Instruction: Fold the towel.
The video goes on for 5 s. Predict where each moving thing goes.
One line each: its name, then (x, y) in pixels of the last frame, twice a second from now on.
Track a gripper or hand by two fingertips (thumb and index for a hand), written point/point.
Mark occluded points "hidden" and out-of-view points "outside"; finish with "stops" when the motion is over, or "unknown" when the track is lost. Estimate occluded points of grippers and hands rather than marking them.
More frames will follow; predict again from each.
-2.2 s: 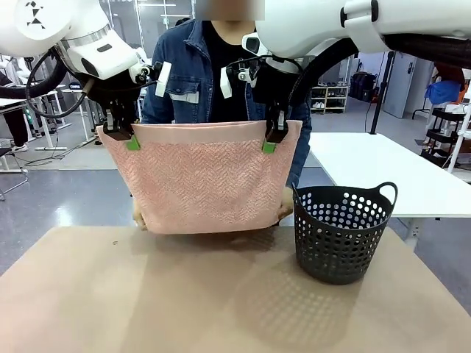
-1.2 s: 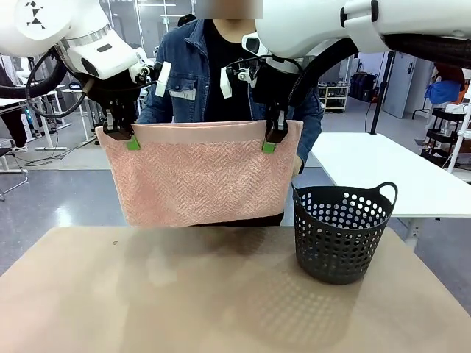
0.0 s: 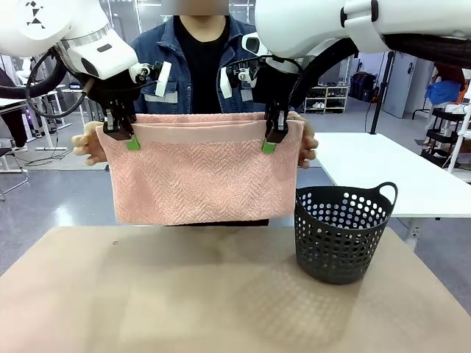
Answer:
pink towel: (203, 168) (202, 168) (202, 168) (206, 166) (209, 165) (206, 162) (195, 184) (193, 238) (182, 258) (189, 258) (215, 257)
hand on the left: (105, 124)/(74, 140) (107, 126)/(117, 140) (107, 127)/(119, 141) (112, 127)/(122, 140) (118, 127)/(125, 139) (111, 125)/(126, 139) (109, 164)/(112, 178) (135, 233)/(115, 242) (133, 247)/(112, 248) (169, 238)/(155, 240) (241, 230)/(238, 238)
hand on the right: (289, 115)/(316, 143) (291, 121)/(287, 136) (290, 122)/(286, 138) (294, 123)/(287, 138) (295, 123)/(288, 136) (289, 123)/(282, 137) (270, 161)/(267, 175) (254, 225)/(263, 234) (241, 242)/(253, 248) (239, 238)/(246, 246) (244, 232)/(249, 243)
robot's left gripper: (136, 148)/(136, 147) (136, 148)/(137, 147) (137, 148)/(137, 147) (131, 156)/(138, 131) (123, 138)/(127, 112) (66, 94)/(56, 70) outside outside outside stops
robot's right gripper: (266, 151)/(267, 152) (266, 151)/(266, 153) (266, 152)/(266, 153) (267, 139)/(269, 159) (275, 121)/(274, 141) (345, 66)/(329, 84) (440, 78)/(408, 87) (451, 80)/(417, 88) stops

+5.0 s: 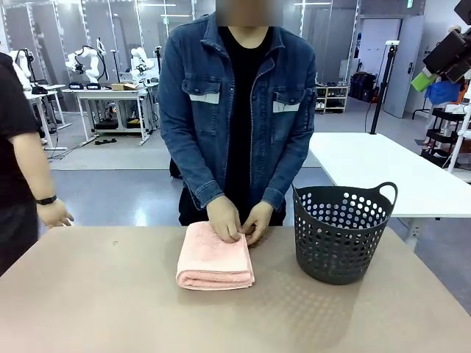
pink towel: (215, 257) (214, 264) (211, 291) (211, 297) stops
black perforated basket: (341, 232) (341, 232) (341, 232) (341, 232) (341, 232) (332, 217) (321, 197) (337, 169) (363, 141) (369, 140) (373, 140)
hand on the left: (241, 230)/(238, 238) (202, 212)/(199, 220) (191, 198)/(188, 205) (182, 212)/(177, 220) (171, 233)/(165, 243) (180, 234)/(174, 244) (194, 230)/(188, 239) (242, 217)/(242, 222) (300, 204)/(306, 204) (302, 207)/(309, 207) (297, 208)/(305, 209)
hand on the right: (244, 232)/(249, 243) (245, 243)/(253, 257) (244, 268)/(254, 281) (263, 246)/(270, 257) (287, 213)/(289, 220) (299, 190)/(302, 195) (309, 169)/(314, 173) (325, 147)/(328, 153) (340, 128)/(339, 136) (349, 122)/(347, 134) (349, 123)/(349, 137)
robot's left gripper: outside outside outside outside outside (9, 134)/outside (47, 187)/(26, 190) (86, 222)/(71, 228) (122, 242)/(106, 253) (124, 245)/(107, 255) (129, 249)/(113, 259)

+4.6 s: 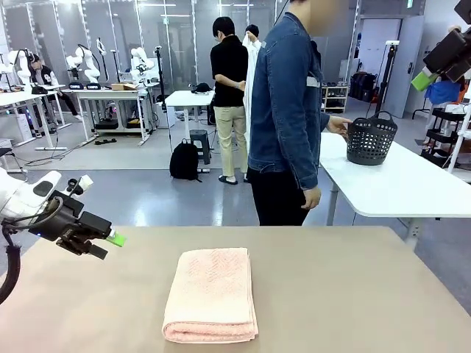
pink towel: (211, 296) (211, 296) (211, 296) (211, 296) (211, 296) (212, 296) (214, 296) (213, 295) (195, 294) (131, 285) (67, 276)
hand on the left: (302, 207)/(310, 207) (295, 208)/(303, 210) (302, 210)/(311, 210) (301, 212)/(309, 212) (310, 215)/(319, 215) (310, 221)/(317, 225) (303, 206)/(309, 208) (297, 194)/(303, 194) (296, 194)/(303, 193) (299, 196)/(306, 196) (302, 199)/(309, 199)
robot's left gripper: (123, 245)/(107, 255) (132, 251)/(118, 261) (154, 263)/(142, 276) (174, 271)/(161, 285) (191, 280)/(178, 294) (195, 281)/(187, 290) (192, 282)/(190, 285) (194, 282)/(192, 284) (175, 283)/(173, 285) (91, 269)/(90, 271) (39, 265)/(37, 268)

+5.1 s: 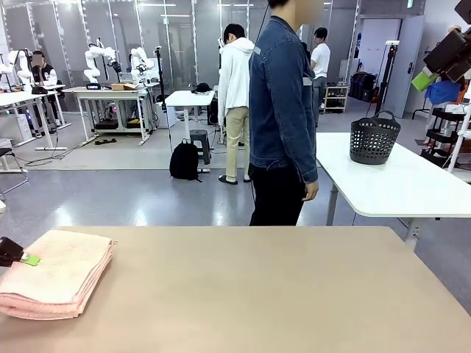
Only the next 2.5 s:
robot's left gripper: (37, 262)/(33, 267) (35, 257)/(28, 264) (20, 245)/(8, 251) (24, 249)/(8, 249) stops

